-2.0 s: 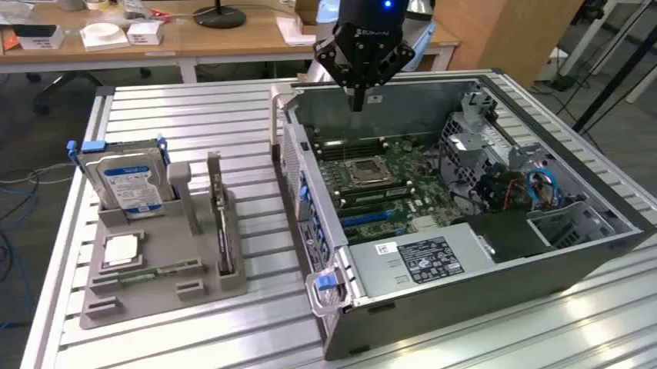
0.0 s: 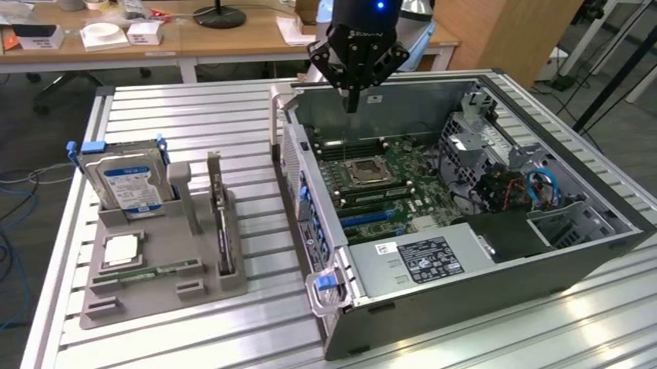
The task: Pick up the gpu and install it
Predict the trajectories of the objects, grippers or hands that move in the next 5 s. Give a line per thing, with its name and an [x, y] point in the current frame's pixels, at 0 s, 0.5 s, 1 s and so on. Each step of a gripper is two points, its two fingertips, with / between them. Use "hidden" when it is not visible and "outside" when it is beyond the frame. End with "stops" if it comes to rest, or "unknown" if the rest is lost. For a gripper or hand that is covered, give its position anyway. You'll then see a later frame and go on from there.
gripper: [350, 109]/[350, 109] [347, 110]/[347, 110] [346, 110]/[346, 110] [343, 111]/[342, 111] [340, 111]/[340, 111] [337, 112]/[337, 112] [332, 113]/[331, 113] [326, 113]/[326, 113] [321, 114]/[320, 114] [314, 115]/[314, 115] [309, 116]/[309, 116]

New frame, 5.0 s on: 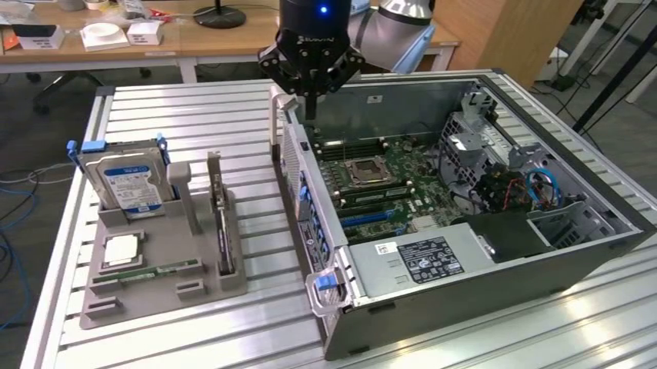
gripper: [309, 116]/[309, 116] [304, 117]/[304, 117] [299, 117]/[299, 117] [295, 118]/[294, 118] [290, 119]/[290, 119] [285, 119]/[285, 119] [280, 120]/[280, 120] [275, 121]/[274, 121] [270, 122]/[269, 122] [265, 123]/[264, 123] [260, 124]/[260, 124]

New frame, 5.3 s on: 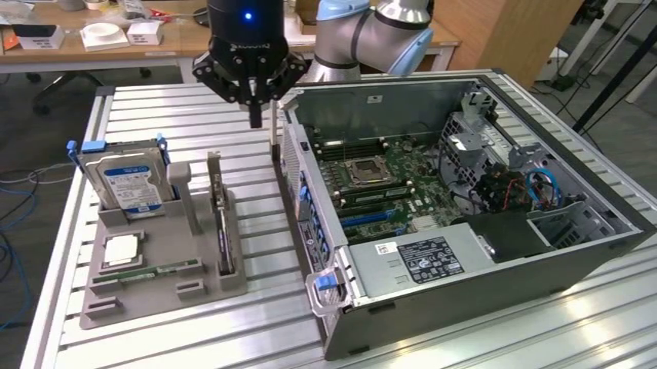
gripper: [257, 124]/[257, 124] [252, 125]/[251, 125] [246, 126]/[245, 126] [240, 127]/[240, 127] [234, 128]/[234, 128] [229, 129]/[228, 129] [223, 130]/[223, 130] [217, 131]/[217, 131] [213, 132]/[212, 132] stops

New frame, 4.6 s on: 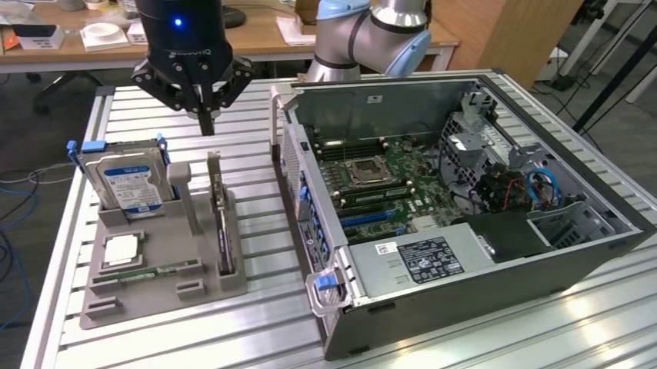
gripper: [209, 132]/[209, 132] [209, 132]/[208, 132] [209, 132]/[208, 132] [209, 132]/[208, 132] [209, 132]/[208, 132] [209, 133]/[208, 133] [209, 136]/[209, 136] [210, 140]/[209, 140] [210, 145]/[210, 145] stops

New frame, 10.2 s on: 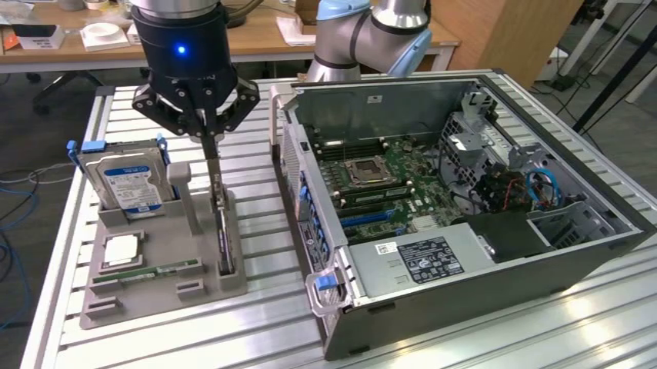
gripper: [213, 155]/[212, 155] [213, 155]/[212, 155] [213, 156]/[212, 156] [218, 160]/[217, 160] [226, 168]/[210, 169] [233, 177]/[202, 181] [234, 186]/[203, 189] [235, 192]/[204, 195] [236, 197]/[206, 200] [236, 201]/[206, 204] [231, 207]/[201, 210]

